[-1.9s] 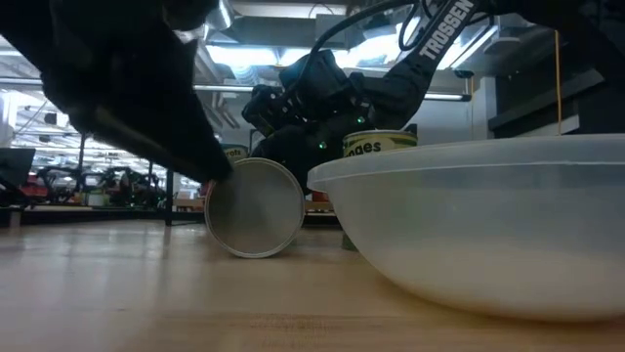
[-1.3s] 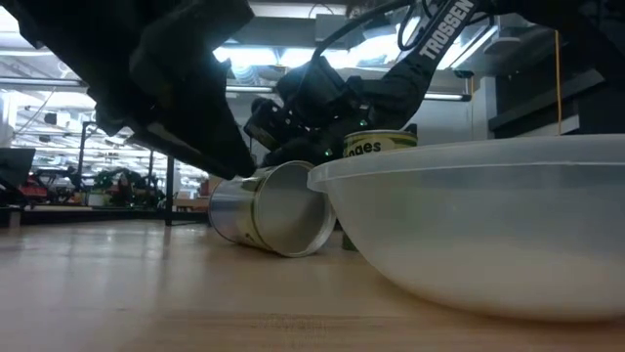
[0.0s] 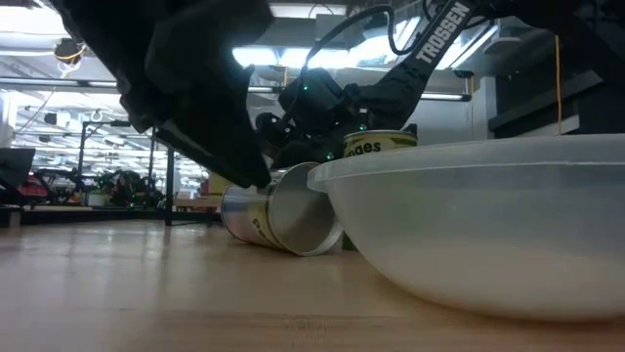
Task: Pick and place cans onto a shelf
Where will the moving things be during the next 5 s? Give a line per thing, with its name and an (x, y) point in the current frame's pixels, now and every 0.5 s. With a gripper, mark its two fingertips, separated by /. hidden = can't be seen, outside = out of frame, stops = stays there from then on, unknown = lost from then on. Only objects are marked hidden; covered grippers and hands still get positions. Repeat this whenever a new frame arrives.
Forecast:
peaches can: (279, 208) (283, 208) (291, 208) (306, 208) (312, 208) (305, 208) (299, 208) (296, 208) (295, 208) (297, 208) (302, 208)
oranges can: (380, 192) (380, 192) (394, 192) (408, 192) (414, 193) (414, 193) (415, 193) (419, 193) stops
robot's left gripper: (250, 183)/(263, 184) (241, 186)/(252, 192) (237, 185)/(247, 192) (246, 169)/(258, 175) (286, 152)/(300, 147) (299, 145)/(314, 139) (293, 167)/(308, 164) (273, 169)/(285, 170) (261, 164)/(271, 167) (266, 162)/(276, 164) (268, 169)/(279, 172)
robot's right gripper: (228, 236)/(228, 237) (231, 239)/(231, 240) (241, 232)/(241, 233) (269, 234)/(268, 236) (281, 240)/(279, 241) (281, 240)/(280, 242) (281, 240)/(280, 242) (286, 241)/(284, 243) stops

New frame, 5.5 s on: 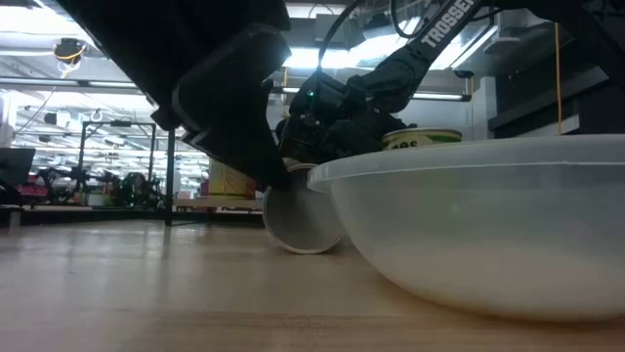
peaches can: (307, 208) (303, 207) (306, 203) (312, 190) (306, 180) (285, 184) (270, 190) stops
oranges can: (422, 193) (423, 193) (423, 193) (423, 193) (423, 193) (423, 193) (424, 193) (434, 193) (443, 194) stops
robot's left gripper: (273, 179)/(284, 184) (277, 169)/(288, 174) (282, 171)/(287, 174) (281, 161)/(283, 162) (284, 109)/(286, 109) (283, 104)/(283, 104) (284, 120)/(286, 119) (288, 139)/(293, 136) (302, 105)/(307, 98) (268, 48)/(262, 31) (254, 60)/(239, 51)
robot's right gripper: (285, 239)/(283, 241) (285, 239)/(283, 241) (285, 238)/(283, 241) (286, 239)/(283, 241) (285, 239)/(283, 241) (285, 238)/(283, 241) (285, 239)/(283, 241) (303, 212)/(301, 215) (355, 120)/(351, 124) (451, 4)/(443, 16) outside

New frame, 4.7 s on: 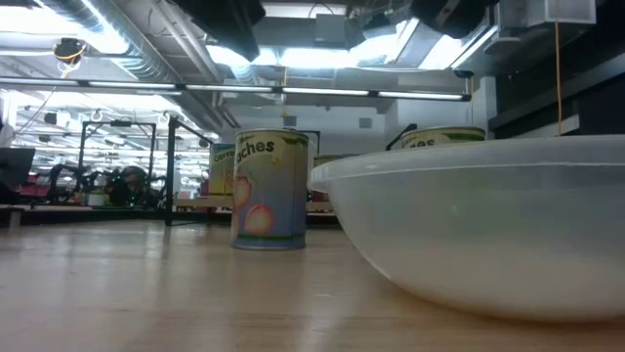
peaches can: (270, 190) (270, 190) (270, 190) (273, 190) (282, 190) (291, 185) (300, 179) (327, 152) (351, 127) (340, 144) (335, 160)
robot's left gripper: (256, 55)/(243, 42) (257, 65)/(244, 57) (262, 121)/(250, 119) (263, 137)/(252, 137) (264, 152)/(257, 154) (271, 149)/(271, 149) (287, 142)/(287, 142) (330, 106)/(330, 106) (353, 89)/(353, 89) (343, 111)/(343, 111) (340, 135)/(340, 135)
robot's right gripper: outside/(477, 3) outside outside outside outside outside outside outside outside outside outside

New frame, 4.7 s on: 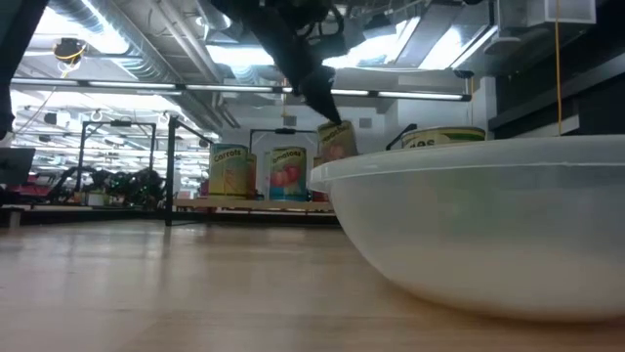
peaches can: (338, 152) (333, 165) (332, 166) (329, 168) (327, 169) (325, 172) stops
robot's left gripper: (342, 122)/(342, 122) (339, 140)/(339, 140) (337, 142)/(337, 142) (337, 143)/(337, 143) (335, 144)/(335, 144) (332, 146)/(332, 146) (334, 144)/(335, 145) (337, 133)/(339, 134) (338, 37)/(339, 33) outside outside
robot's right gripper: outside outside outside outside outside outside outside outside outside/(474, 9) (461, 70)/(459, 79) (449, 98)/(447, 105)

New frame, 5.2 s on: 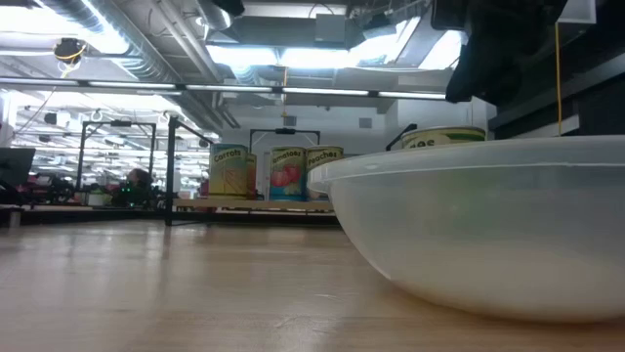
robot's left gripper: (241, 8)/(235, 0) (264, 59)/(260, 51) stops
robot's right gripper: (448, 100)/(447, 107) (447, 146)/(446, 151) (447, 147)/(446, 152) (447, 151)/(447, 151) (430, 151)/(430, 151) (403, 151)/(403, 151) (373, 80)/(372, 81) (370, 4)/(366, 33) (448, 5)/(436, 42) (437, 76)/(434, 95) (442, 122)/(436, 136)

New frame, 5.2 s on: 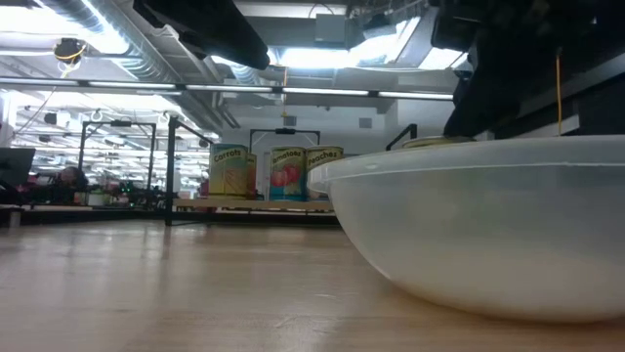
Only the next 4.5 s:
oranges can: (439, 194) (440, 194) (440, 194) (440, 195) (440, 195) (440, 195) (440, 195) (440, 194) (421, 166) (375, 97)
robot's right gripper: (446, 142)/(440, 154) (441, 153)/(433, 159) (455, 155)/(445, 159) (455, 127)/(444, 133) (398, 94)/(397, 106) (413, 157)/(413, 160) (424, 163)/(423, 165) (427, 166)/(427, 166) (415, 136)/(415, 136) (377, 57)/(377, 57)

